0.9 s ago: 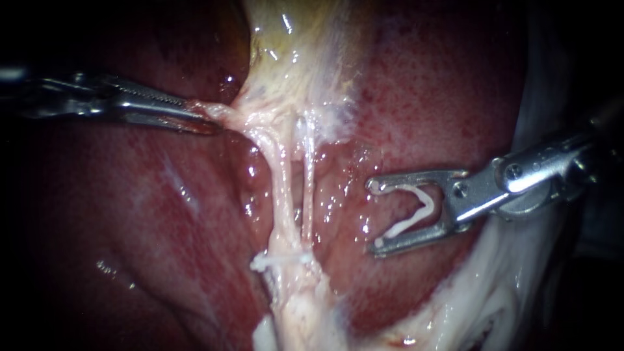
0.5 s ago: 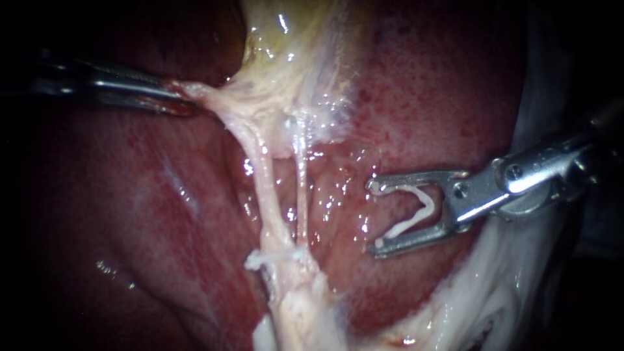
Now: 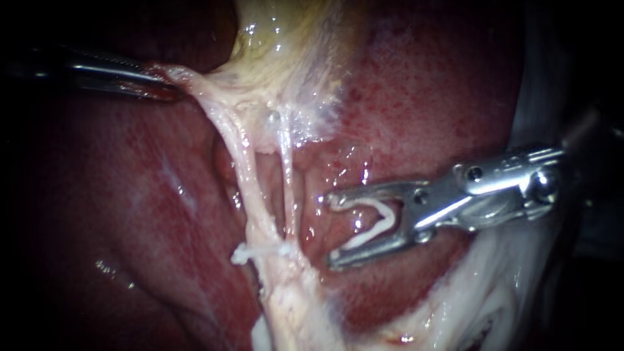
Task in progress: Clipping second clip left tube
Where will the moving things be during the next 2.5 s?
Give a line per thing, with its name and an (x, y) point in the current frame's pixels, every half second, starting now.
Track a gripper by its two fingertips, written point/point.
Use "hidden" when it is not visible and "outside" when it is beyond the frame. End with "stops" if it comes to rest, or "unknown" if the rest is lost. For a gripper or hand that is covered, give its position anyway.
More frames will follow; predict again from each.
white surgical clip: (365, 221) (331, 227) (309, 229) (289, 232) (253, 243) (241, 262)
right gripper: (328, 200)/(331, 262) (298, 210)/(296, 264) (279, 216)/(274, 264) (259, 219)/(254, 265) (220, 231)/(217, 273) (207, 248)/(205, 292)

